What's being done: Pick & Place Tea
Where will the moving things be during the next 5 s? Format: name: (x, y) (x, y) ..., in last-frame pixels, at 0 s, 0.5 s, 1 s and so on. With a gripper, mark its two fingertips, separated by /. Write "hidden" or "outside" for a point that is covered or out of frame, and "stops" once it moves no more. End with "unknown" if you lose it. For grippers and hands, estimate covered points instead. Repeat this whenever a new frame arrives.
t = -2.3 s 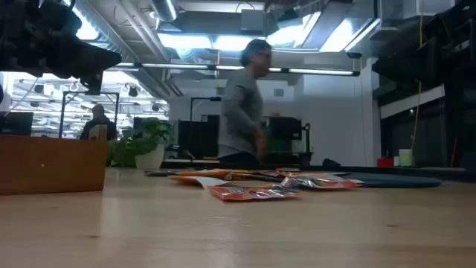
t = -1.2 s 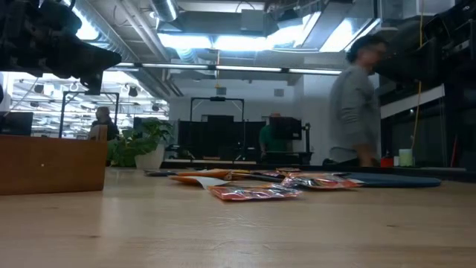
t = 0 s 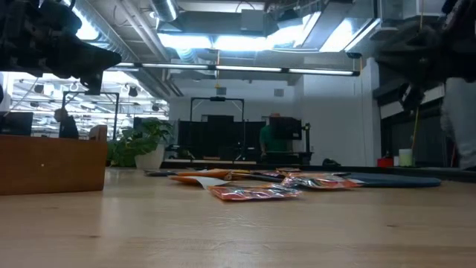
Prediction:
robot's left gripper: (121, 60)/(120, 60) (122, 30)/(121, 29) (121, 18)/(120, 16) (144, 79)/(142, 75) (157, 115)/(158, 114) (162, 143)/(165, 141) (189, 157)/(189, 157) (198, 170)/(198, 172) (200, 176)/(200, 178) stops
robot's right gripper: (378, 49)/(375, 57) (371, 27)/(366, 34) (321, 13)/(316, 19) (314, 100)/(312, 102) (301, 121)/(301, 122) (267, 133)/(268, 133) (261, 153)/(261, 152) (258, 159)/(256, 156) (257, 173)/(256, 164) (249, 180)/(249, 170) (248, 173)/(249, 168)

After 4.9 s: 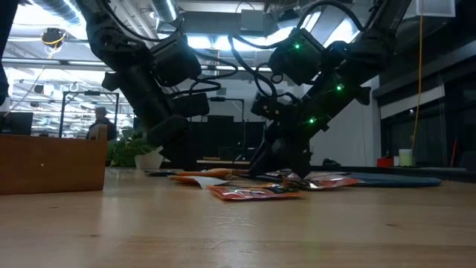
white and orange Tazo tea packet: (222, 173) (220, 167) (219, 161) (215, 149) (213, 129) (208, 102) (201, 77) (201, 71) (202, 73) (187, 96) (139, 82)
robot's left gripper: (199, 177)/(200, 179) (202, 176)/(203, 176) (205, 139)/(206, 134) (190, 121)/(191, 115) (188, 115)/(189, 104) (197, 93)/(194, 72) (196, 91)/(193, 68) (198, 83)/(194, 63) (201, 69)/(201, 68) (187, 92)/(187, 92) (144, 68)/(144, 68)
robot's right gripper: (249, 175)/(249, 168) (245, 169)/(245, 169) (244, 170)/(245, 169) (235, 160)/(235, 159) (230, 123)/(230, 123) (220, 94)/(220, 94) (214, 75)/(214, 75) (215, 71)/(215, 71) (215, 73)/(215, 71) (231, 92)/(232, 91) (254, 108)/(255, 109)

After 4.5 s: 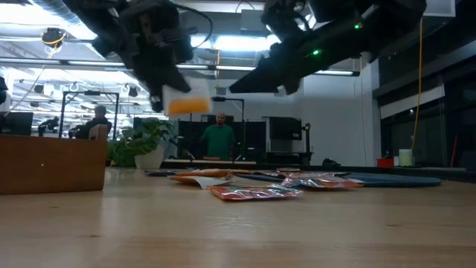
white and orange Tazo tea packet: (187, 96) (139, 82) (98, 84) (69, 110) (50, 131) (47, 137) stops
robot's left gripper: (187, 92)/(187, 92) (144, 68)/(144, 68) (93, 83)/(93, 83) (64, 103)/(64, 103) (59, 128)/(59, 128) (59, 129)/(61, 125) (104, 72)/(104, 66) (166, 102)/(164, 100) (178, 148)/(178, 147) (187, 151)/(187, 149) (191, 177)/(192, 176)
robot's right gripper: (231, 92)/(232, 91) (254, 108)/(255, 109) (264, 122)/(265, 123) (268, 124)/(269, 125) (267, 123)/(268, 123) (264, 120)/(265, 121) (263, 123)/(264, 123) (261, 136)/(261, 136) (259, 144)/(257, 142) (245, 152)/(244, 150) (246, 153)/(245, 151)

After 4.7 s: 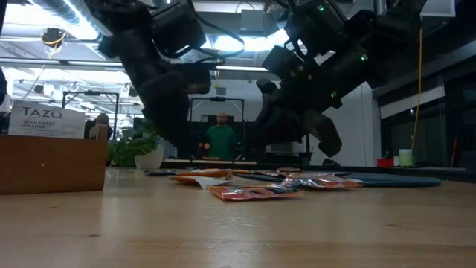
white and orange Tazo tea packet: (204, 174) (204, 174) (204, 174) (205, 174) (209, 175) (214, 176) (219, 174) (213, 160) (209, 136) (202, 117) (197, 106)
white and orange Tazo tea packet: (199, 181) (201, 181) (202, 180) (203, 180) (205, 180) (206, 180) (209, 181) stops
shiny red-orange foil tea packet: (322, 182) (322, 182) (322, 182) (319, 182) (306, 181) (293, 181) stops
robot's left gripper: (193, 158)/(194, 156) (189, 177)/(190, 176) (189, 177)/(190, 176) (197, 172)/(199, 172) (190, 177)/(192, 177) (199, 184)/(202, 184) (198, 177)/(201, 177) (190, 125)/(191, 121) (189, 98)/(190, 91) (187, 104)/(189, 92) (181, 109)/(183, 99)
robot's right gripper: (243, 149)/(241, 147) (246, 153)/(245, 151) (234, 145)/(237, 148) (231, 144)/(241, 157) (230, 169)/(242, 182) (228, 171)/(240, 183) (231, 173)/(231, 174) (224, 160)/(224, 160) (220, 131)/(220, 131) (213, 117)/(213, 118) (209, 108)/(209, 108)

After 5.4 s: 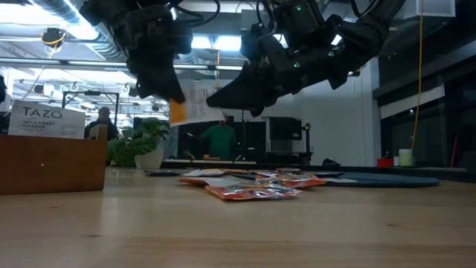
white and orange Tazo tea packet: (197, 103) (201, 102) (208, 77) (216, 46) (218, 37) (217, 42) (217, 47) (216, 48) (215, 47) (199, 41) (133, 23)
robot's left gripper: (182, 103)/(182, 102) (184, 102)/(184, 102) (202, 63)/(202, 63) (207, 34)/(207, 34) (208, 35)/(208, 34) (208, 41)/(208, 36) (209, 50)/(208, 37) (214, 36)/(213, 27) (214, 39)/(214, 39) (203, 34)/(203, 33) (118, 9)/(118, 9)
robot's right gripper: (207, 104)/(207, 104) (216, 120)/(217, 125) (233, 100)/(232, 110) (214, 45)/(213, 58) (209, 38)/(209, 45) (210, 50)/(210, 51) (213, 66)/(213, 67) (213, 66)/(213, 67) (213, 65)/(213, 67) (221, 81)/(221, 92) (221, 78)/(220, 90)

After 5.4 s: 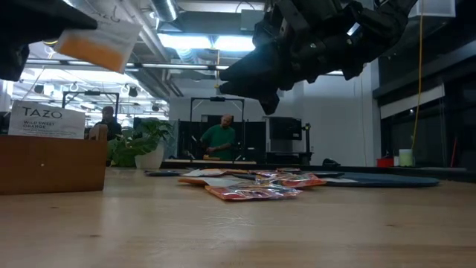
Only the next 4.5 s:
white and orange Tazo tea packet: (100, 39) (141, 47) (173, 52) (177, 53) (177, 55) (168, 54) (115, 66) (62, 98) (66, 98) (60, 98)
robot's left gripper: (98, 27)/(98, 27) (141, 33)/(141, 33) (181, 35)/(181, 35) (178, 36)/(178, 36) (177, 39)/(178, 37) (158, 42)/(159, 34) (157, 51)/(158, 43) (160, 57)/(161, 50) stops
robot's right gripper: (220, 78)/(219, 90) (209, 38)/(207, 51) (202, 32)/(200, 45) (202, 41)/(201, 50) (202, 48)/(202, 48) (190, 39)/(190, 39) (135, 42)/(135, 42) (95, 79)/(95, 79) stops

